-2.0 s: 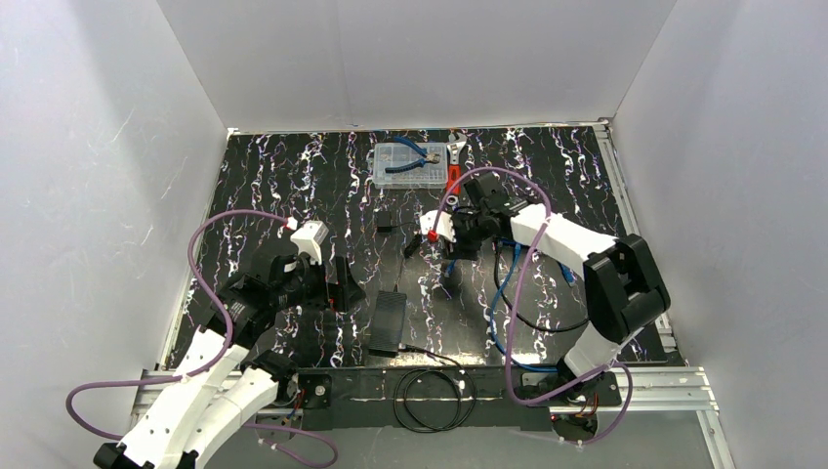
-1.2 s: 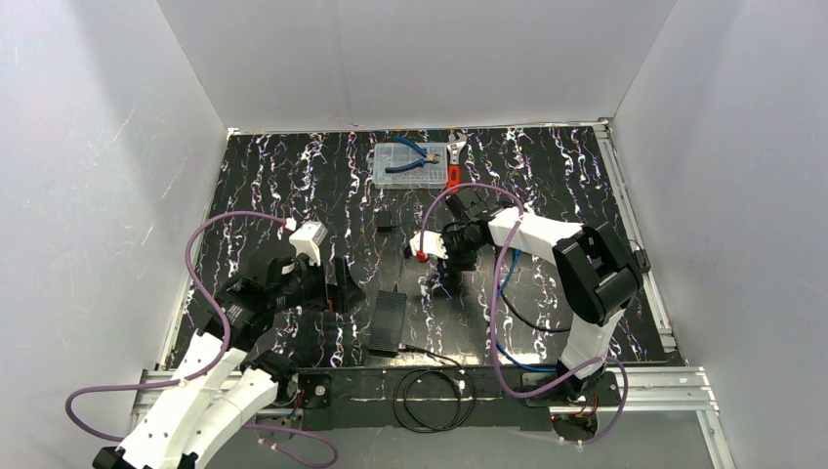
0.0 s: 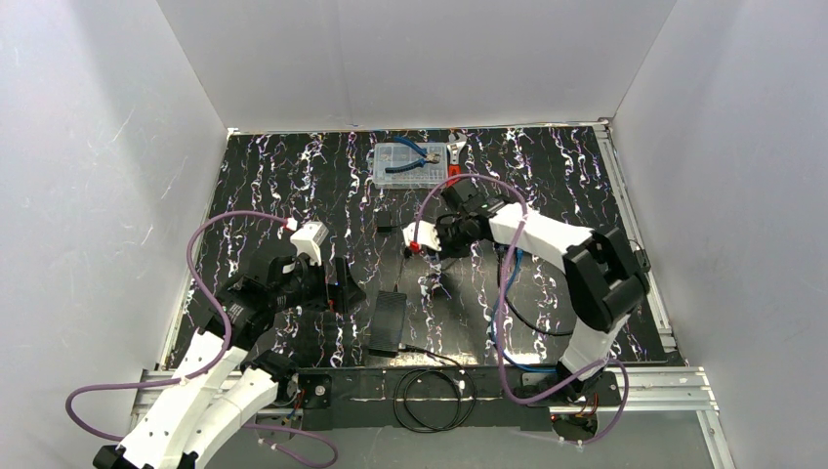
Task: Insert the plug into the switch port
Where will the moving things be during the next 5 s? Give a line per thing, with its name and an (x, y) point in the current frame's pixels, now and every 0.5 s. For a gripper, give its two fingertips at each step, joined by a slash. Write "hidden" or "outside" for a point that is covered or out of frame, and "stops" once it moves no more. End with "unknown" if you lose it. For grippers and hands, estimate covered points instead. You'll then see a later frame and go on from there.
blue ethernet cable: (502, 254) (510, 220) (509, 172) (512, 141) (504, 161) (472, 219) (454, 238) (436, 258) (425, 266) (420, 266) (415, 266)
robot's left gripper: (334, 288)/(365, 295) (334, 288)/(365, 295) (334, 288)/(365, 294) (333, 288)/(365, 294) (334, 288)/(366, 294) (338, 289)/(369, 293) (355, 282)/(380, 283) (368, 286)/(384, 281) (377, 295)/(387, 283) (383, 293)/(386, 287) (385, 289)/(386, 287)
robot's right gripper: (439, 256)/(439, 256) (436, 194)/(436, 194) (453, 127)/(453, 127) (471, 90)/(471, 90) (472, 108)/(472, 108) (451, 200)/(451, 200) (437, 255)/(437, 255) (419, 274)/(419, 274) (399, 276)/(399, 276) (394, 272)/(394, 272) (392, 277)/(392, 277)

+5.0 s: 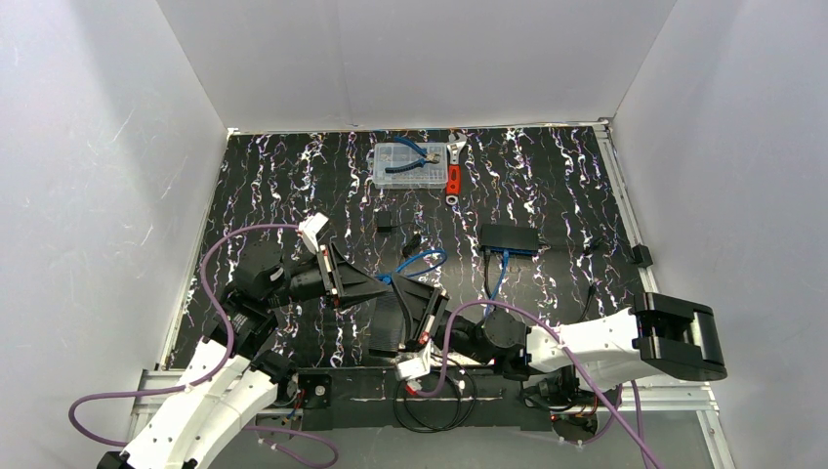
blue ethernet cable: (415, 266) (415, 266) (415, 268) (416, 279) (417, 289) (417, 291) (419, 291) (421, 293) (426, 288) (464, 260) (515, 245)
black network switch: (387, 323) (387, 323) (387, 323) (387, 323) (387, 323) (387, 323) (387, 323) (387, 323) (387, 323) (400, 321) (435, 315)
small black power adapter: (384, 222) (384, 222) (384, 222) (384, 222) (384, 222) (384, 222) (384, 222) (384, 222) (384, 222) (384, 222) (408, 235)
robot's left gripper: (385, 289)/(386, 287) (387, 287)/(387, 287) (388, 290)/(388, 290) (390, 300)/(390, 300) (388, 318)/(388, 318) (387, 322)/(387, 322) (387, 323)/(387, 323) (387, 324)/(387, 324) (385, 320)/(390, 323) (372, 295)/(389, 303) (367, 295)/(389, 298)
robot's right gripper: (392, 277)/(392, 277) (392, 276)/(393, 275) (410, 287)/(412, 276) (428, 288)/(435, 252) (422, 325)/(417, 295) (403, 329)/(397, 301) (395, 330)/(390, 311) (393, 324)/(391, 316) (397, 307)/(397, 306) (455, 226)/(455, 225) (534, 173)/(535, 172)

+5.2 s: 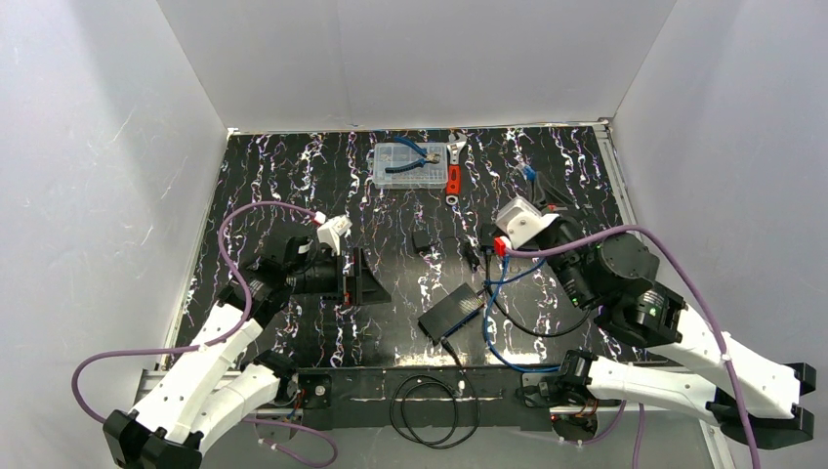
blue ethernet cable: (533, 244) (504, 261) (472, 237) (471, 196) (520, 223) (538, 279) (527, 316) (521, 346) (516, 356) (514, 348) (510, 343)
black network switch: (450, 312) (450, 312) (448, 312) (444, 312) (444, 312) (444, 312) (443, 313) (443, 313) (437, 310) (425, 302) (414, 297)
coiled black cable: (435, 403) (435, 403) (435, 403) (435, 403) (435, 403) (435, 403) (435, 403) (435, 403) (433, 400) (429, 394) (426, 389)
robot's left gripper: (368, 295)/(390, 298) (368, 296)/(390, 299) (359, 294)/(383, 297) (338, 279)/(365, 284) (345, 283)/(372, 288) (363, 290)/(388, 288) (373, 287)/(398, 281) (380, 287)/(404, 279) (382, 289)/(407, 280) (387, 279)/(412, 269) (395, 282)/(419, 271)
robot's right gripper: (530, 176)/(531, 175) (464, 220)/(464, 219) (395, 263)/(395, 262) (444, 68)/(444, 67) (484, 165)/(484, 164) (495, 237)/(495, 236) (472, 301)/(472, 300) (469, 342)/(470, 342) (461, 333)/(461, 332) (446, 317)/(446, 317) (433, 310)/(434, 310)

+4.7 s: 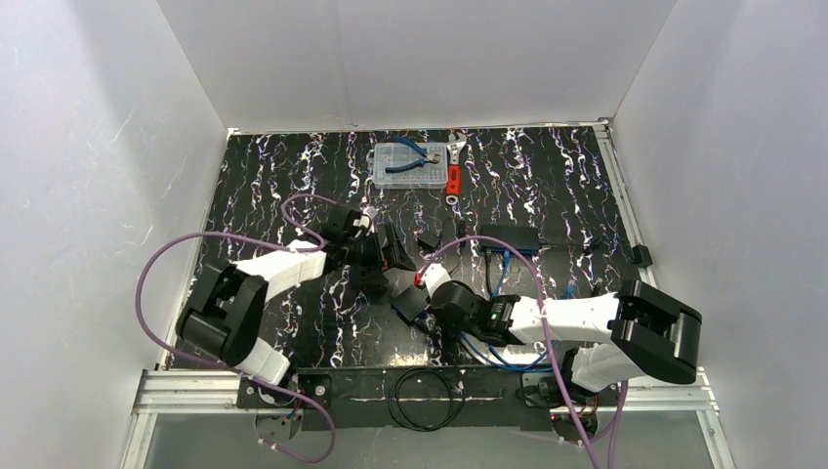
blue ethernet cable: (512, 345) (507, 342) (507, 342) (505, 341) (503, 340) (502, 339) stops
black network switch: (418, 297) (410, 297) (403, 300) (400, 300) stops
robot's left gripper: (390, 280)/(415, 269) (392, 289)/(416, 278) (378, 305)/(404, 296) (379, 289)/(406, 281) (383, 292)/(409, 284) (384, 292)/(410, 284) (382, 294)/(408, 286) (383, 299)/(408, 291) (382, 299)/(407, 293) (385, 299)/(393, 298) (386, 298)/(393, 297)
robot's right gripper: (440, 314)/(441, 313) (429, 308)/(429, 308) (423, 307)/(424, 307) (420, 310)/(420, 309) (417, 307)/(417, 306) stops

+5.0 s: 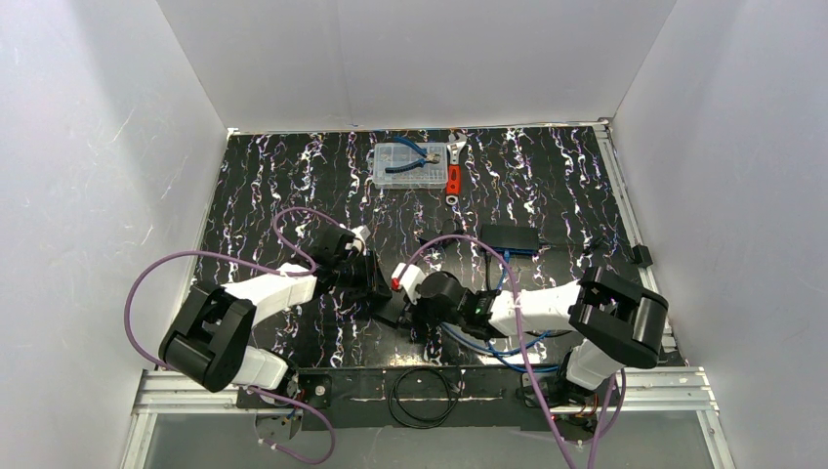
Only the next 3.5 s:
blue ethernet cable: (497, 337) (492, 333) (487, 330) (479, 321) (472, 308) stops
black network switch: (393, 302) (390, 301) (385, 303) (384, 279) (381, 256) stops
small black power adapter: (430, 240) (432, 240) (431, 241) (432, 229) (436, 216) stops
coiled black cable: (423, 387) (422, 385) (423, 384) (421, 374) (419, 363) stops
robot's left gripper: (386, 297)/(393, 296) (383, 297)/(391, 295) (370, 298)/(399, 295) (343, 287)/(377, 285) (327, 290)/(362, 289) (320, 291)/(356, 291) (316, 279)/(353, 281) (308, 267)/(345, 271)
robot's right gripper: (413, 306)/(413, 305) (412, 304)/(412, 304) (408, 305)/(408, 304) (406, 280)/(406, 280) (399, 262)/(400, 262) (407, 249)/(425, 232) (453, 246)/(482, 231) (494, 248)/(529, 244)

